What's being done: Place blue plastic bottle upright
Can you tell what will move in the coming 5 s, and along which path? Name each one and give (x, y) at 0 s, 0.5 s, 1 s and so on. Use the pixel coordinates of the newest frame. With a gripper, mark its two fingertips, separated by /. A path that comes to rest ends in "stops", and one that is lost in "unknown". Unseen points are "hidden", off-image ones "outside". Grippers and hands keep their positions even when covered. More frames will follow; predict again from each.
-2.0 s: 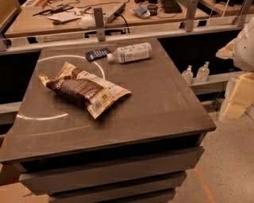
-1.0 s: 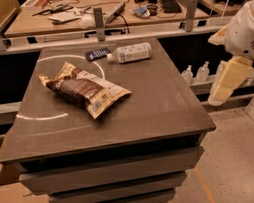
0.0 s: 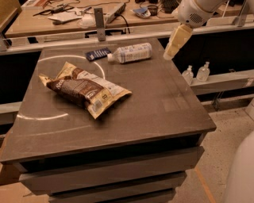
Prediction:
clear plastic bottle with blue and white label: (130, 53) (130, 53) (130, 53) (130, 53) (130, 53) (130, 53) (130, 53) (130, 53) (130, 54) (130, 52) (131, 47)
robot gripper with yellow fingers: (167, 57)/(173, 14) (159, 60)/(166, 17) (150, 63)/(160, 20) (146, 62)/(151, 18) (142, 61)/(143, 15) (138, 60)/(136, 15) (137, 62)/(133, 19) (134, 63)/(129, 25) (132, 65)/(128, 35) (130, 63)/(127, 40) (130, 57)/(127, 38)

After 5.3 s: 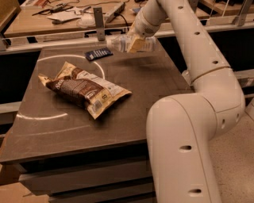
clear plastic bottle with blue and white label: (132, 44) (135, 27) (132, 19) (129, 26) (128, 32) (126, 39) (126, 42) (128, 45) (129, 49) stops
robot gripper with yellow fingers: (129, 53)/(128, 36) (131, 34)/(132, 19) (126, 26)/(133, 11) (123, 32)/(130, 18) (121, 39)/(129, 26) (120, 45)/(128, 33) (120, 48)/(128, 36) (122, 51)/(130, 40) (123, 54)/(133, 43) (126, 56)/(135, 45) (127, 61)/(137, 46)

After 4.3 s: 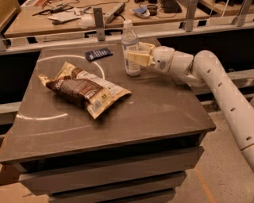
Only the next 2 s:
robot gripper with yellow fingers: (126, 55)/(135, 44) (126, 60)/(136, 46) (132, 65)/(146, 47) (141, 69)/(160, 49) (149, 74)/(173, 50)

